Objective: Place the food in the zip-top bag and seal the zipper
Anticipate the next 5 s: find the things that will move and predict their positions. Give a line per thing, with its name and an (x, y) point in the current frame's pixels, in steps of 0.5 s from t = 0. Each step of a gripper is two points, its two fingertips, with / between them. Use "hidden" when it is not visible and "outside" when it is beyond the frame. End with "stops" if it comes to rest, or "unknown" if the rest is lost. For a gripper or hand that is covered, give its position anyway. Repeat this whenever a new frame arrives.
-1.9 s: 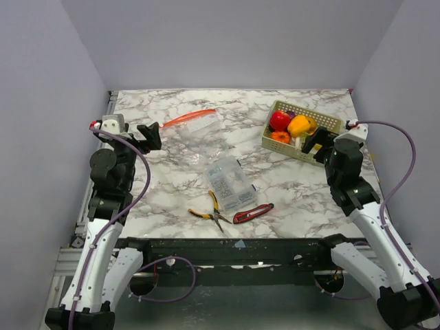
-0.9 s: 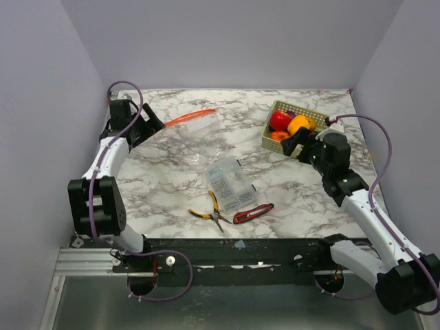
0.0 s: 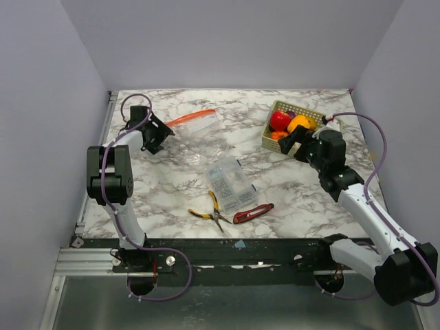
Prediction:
clear zip-top bag with orange zipper: (197, 138) (187, 131) (177, 124) (187, 127) (195, 131) (198, 133) (199, 132) (200, 131) (193, 128) (185, 135) (184, 137)
robot's left gripper: (163, 146)/(173, 134) (174, 135)/(175, 134) (167, 116)/(167, 116) (173, 118)/(173, 118) (187, 126)/(187, 126) (188, 126)/(188, 126) (190, 126)/(190, 126) (187, 125)/(187, 125) (167, 113)/(190, 121) (183, 121)/(198, 127) (190, 128)/(200, 132)
robot's right gripper: (281, 139)/(301, 146) (274, 138)/(292, 145) (266, 136)/(284, 143) (258, 127)/(277, 129) (243, 113)/(260, 105) (232, 114)/(241, 105) (223, 120)/(227, 109) (215, 125)/(216, 125) (205, 114)/(205, 114) (199, 122)/(199, 122) (200, 123)/(200, 123)

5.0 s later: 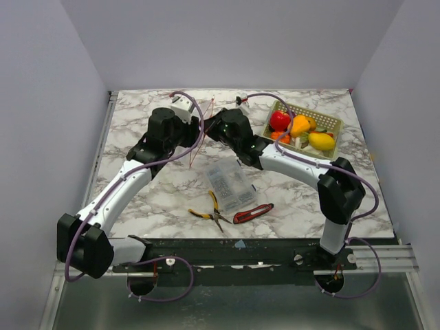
clear zip-top bag with orange zipper: (184, 137) (181, 139) (182, 140) (181, 140) (178, 140) stops
yellow mango: (321, 141) (321, 141) (321, 141) (321, 141) hidden (321, 141) (321, 141) (321, 141) (320, 141) (318, 133) (260, 123)
robot's left gripper: (190, 128)/(200, 132) (187, 128)/(192, 129) (176, 125)/(177, 125) (179, 125)/(179, 125) (180, 129)/(181, 129) stops
robot's right gripper: (200, 123)/(200, 123) (195, 128)/(195, 128) (202, 132)/(202, 132) (201, 133)/(208, 134) (215, 119)/(236, 122) (288, 115)/(309, 129) (316, 124)/(326, 145) (317, 128)/(324, 149) (319, 138)/(322, 148) (322, 128)/(326, 139) (265, 119)/(272, 125)

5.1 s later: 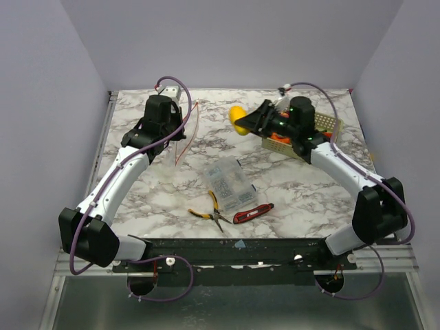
yellow mango: (239, 120) (217, 127) (208, 131) (199, 135) (175, 160) stops
orange carrot with green top: (318, 135) (318, 135) (318, 135) (318, 135) (318, 135) (318, 135) (318, 135) (318, 135) (317, 136) (317, 136) (307, 137)
robot's right gripper: (238, 122)/(243, 127) (201, 128)/(203, 135) (199, 133)/(204, 143) (194, 135)/(202, 143) (191, 133)/(203, 141) (207, 121)/(220, 127) (288, 112)/(302, 126) (314, 127)/(321, 145) (313, 126)/(318, 140) (313, 133)/(315, 141) (316, 133)/(318, 140)

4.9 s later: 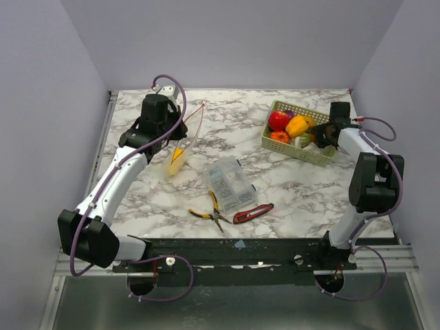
orange carrot with green top: (317, 137) (278, 136) (240, 135) (201, 133) (197, 138) (193, 142) (186, 150) (186, 152) stops
robot's right gripper: (314, 134)/(316, 141) (312, 128)/(315, 135) (259, 119)/(262, 122) (207, 138)/(209, 141) (204, 141)/(207, 147) (195, 126)/(198, 132) (192, 121)/(202, 132) (207, 118)/(221, 125) (278, 114)/(298, 125) (297, 127)/(318, 139) (297, 138)/(318, 146)

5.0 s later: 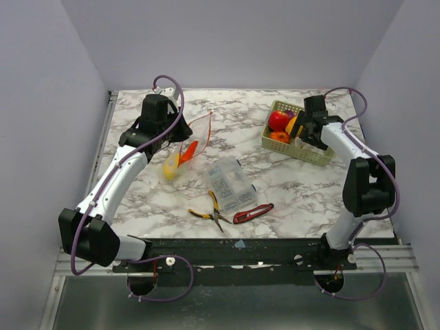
clear zip-top bag with orange zipper: (184, 146) (184, 146) (184, 146) (184, 146) (184, 146) (184, 146) (183, 146) (182, 147) (180, 147) (177, 149) (175, 150)
white oyster mushroom: (307, 144) (307, 144) hidden hidden hidden (304, 137) (305, 132) (284, 128) (229, 124) (199, 118) (191, 114)
yellow bell pepper: (297, 126) (296, 125) (297, 123) (301, 121) (299, 119) (296, 117) (292, 124) (289, 129) stops
small orange pumpkin: (280, 138) (279, 137) (279, 134) (277, 132) (275, 133) (272, 133) (271, 134) (271, 134) hidden (271, 134) (271, 134)
robot's left gripper: (191, 131)/(191, 131) (192, 131)/(192, 131) (191, 131)/(191, 131) (191, 131)/(191, 131) (191, 131)/(191, 131) (191, 131)/(191, 131) (191, 131)/(191, 131) (186, 133)/(186, 133) (183, 135)/(183, 135) stops
robot's right gripper: (297, 138)/(318, 146) (294, 144)/(314, 151) (297, 143)/(313, 149) (300, 143)/(310, 147) (301, 139)/(309, 142) (303, 137)/(311, 140) (308, 133)/(316, 136) (301, 131)/(308, 134) (239, 127)/(244, 128) (201, 129)/(203, 129) (198, 125)/(200, 126)

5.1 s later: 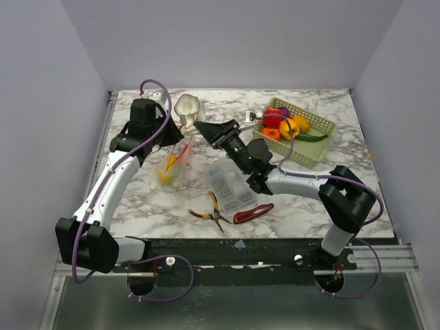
orange carrot with green top: (181, 156) (181, 157) (179, 160) (180, 157) (178, 159) (177, 159) (178, 162) (177, 167) stops
white oyster mushroom: (190, 113) (190, 115) (190, 134) (191, 137) (186, 138) (184, 136) (182, 139) (180, 146) stops
robot's left gripper: (183, 135)/(183, 135) (182, 134)/(182, 134) (179, 133)/(179, 133) (178, 133)/(178, 133) stops
robot's right gripper: (196, 122)/(198, 124) (195, 125)/(196, 127) (196, 143)/(199, 144) (197, 145)/(201, 146) (191, 144)/(196, 144) (188, 144)/(194, 143) (174, 137)/(194, 137) (180, 132)/(202, 132) (241, 117)/(261, 122) (293, 122)/(310, 133) (290, 124)/(305, 135)

